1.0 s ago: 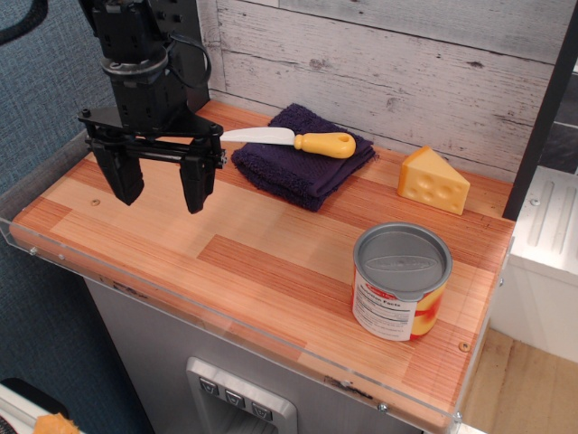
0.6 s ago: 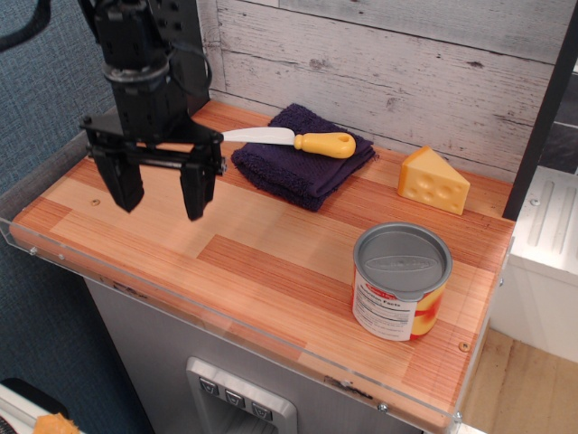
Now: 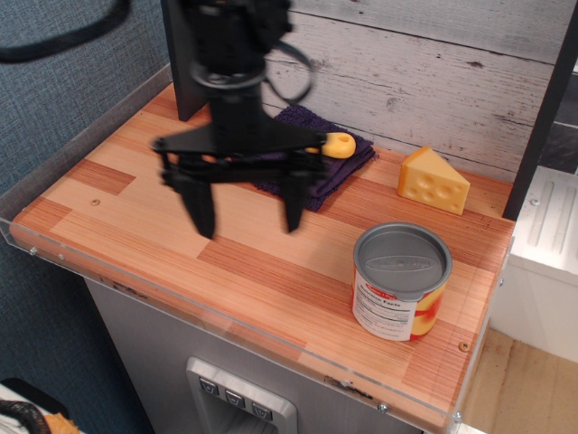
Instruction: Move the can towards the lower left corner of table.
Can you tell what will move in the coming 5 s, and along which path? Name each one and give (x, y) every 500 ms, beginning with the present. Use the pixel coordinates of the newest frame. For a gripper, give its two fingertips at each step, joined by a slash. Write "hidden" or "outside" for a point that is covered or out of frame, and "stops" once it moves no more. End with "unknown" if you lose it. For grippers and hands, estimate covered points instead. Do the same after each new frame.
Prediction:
peach can with gray lid: (400, 281) (400, 281) (400, 281) (393, 276) (356, 252) (279, 237) (222, 215) (176, 212) (143, 209) stops
black robot gripper: (208, 238)/(292, 231) (340, 302)/(424, 270) (430, 345)/(499, 302) (421, 337)/(480, 294) (383, 310)/(431, 266) (299, 288)/(349, 245) (242, 263)/(288, 222) (202, 265)/(247, 220) (179, 260)/(223, 215) (224, 251)/(282, 215) (236, 222)/(309, 217)

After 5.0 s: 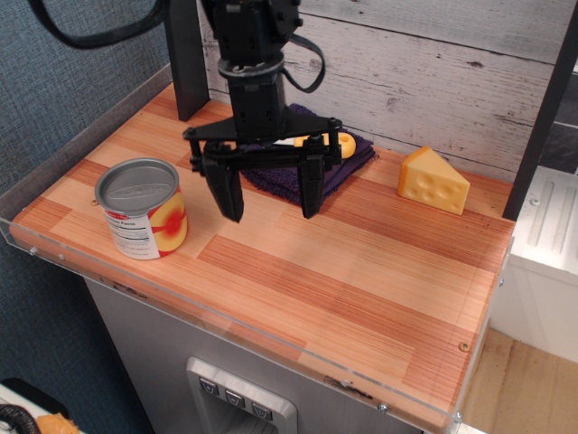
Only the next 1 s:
black robot gripper: (236, 222)/(309, 217) (263, 166)/(333, 179) (312, 136)/(384, 156)

